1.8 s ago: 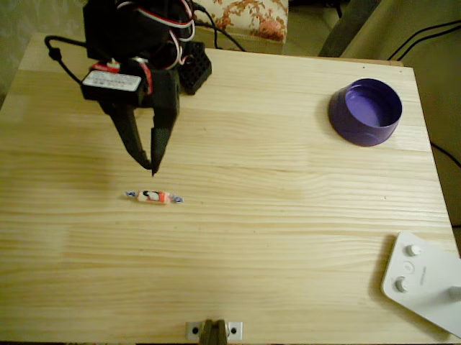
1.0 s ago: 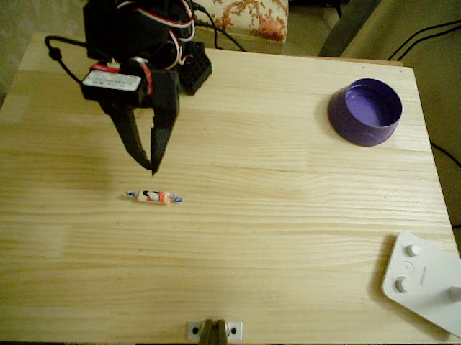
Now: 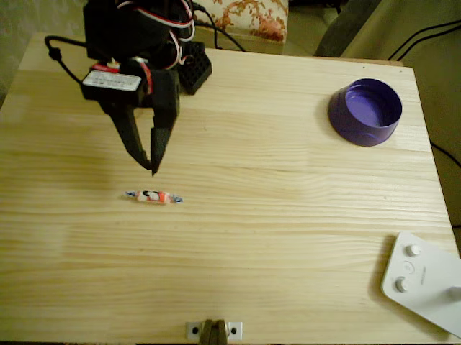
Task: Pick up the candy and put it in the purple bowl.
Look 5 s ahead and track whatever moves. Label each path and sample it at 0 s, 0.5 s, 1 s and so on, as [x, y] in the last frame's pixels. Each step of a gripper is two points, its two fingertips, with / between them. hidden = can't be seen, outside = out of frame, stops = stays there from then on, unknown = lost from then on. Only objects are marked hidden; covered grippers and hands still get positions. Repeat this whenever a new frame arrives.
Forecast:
gripper: [156, 176]/[156, 176] [156, 176]/[156, 176] [156, 176]/[156, 176] [163, 176]/[163, 176] [158, 175]/[158, 175] [136, 168]/[136, 168] [145, 182]/[145, 182] [155, 176]/[155, 176] [152, 183]/[147, 192] [151, 182]/[136, 209] [157, 184]/[143, 211]

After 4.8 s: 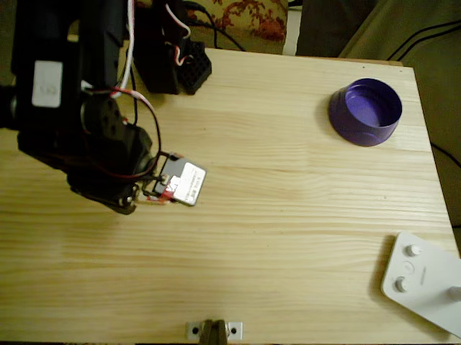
wrapped candy: [154, 197] [154, 197] [154, 197] [154, 197] [156, 193] [157, 190] [158, 177] [159, 165] [159, 157] hidden hidden
gripper: [153, 182]/[139, 209] [163, 182]/[151, 208] [163, 189]/[150, 214] [167, 186]/[157, 208] [164, 187]/[155, 205] [164, 187]/[160, 196] [167, 177]/[161, 185] [172, 174]/[160, 181] [198, 130]/[182, 134] [312, 31]/[303, 40] outside

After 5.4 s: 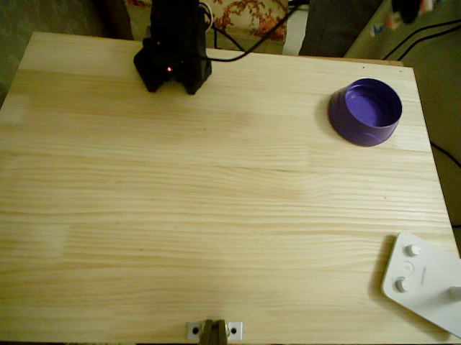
wrapped candy: [407, 14] [402, 69] [393, 87] [391, 92] [368, 114] stops
gripper: [409, 19]/[411, 27] [397, 70]/[398, 78] [393, 85]/[393, 92] [393, 84]/[394, 98] [384, 85]/[384, 86] [389, 92]/[389, 92] [318, 144]/[318, 144] [221, 181]/[221, 181] [159, 179]/[159, 179] stops

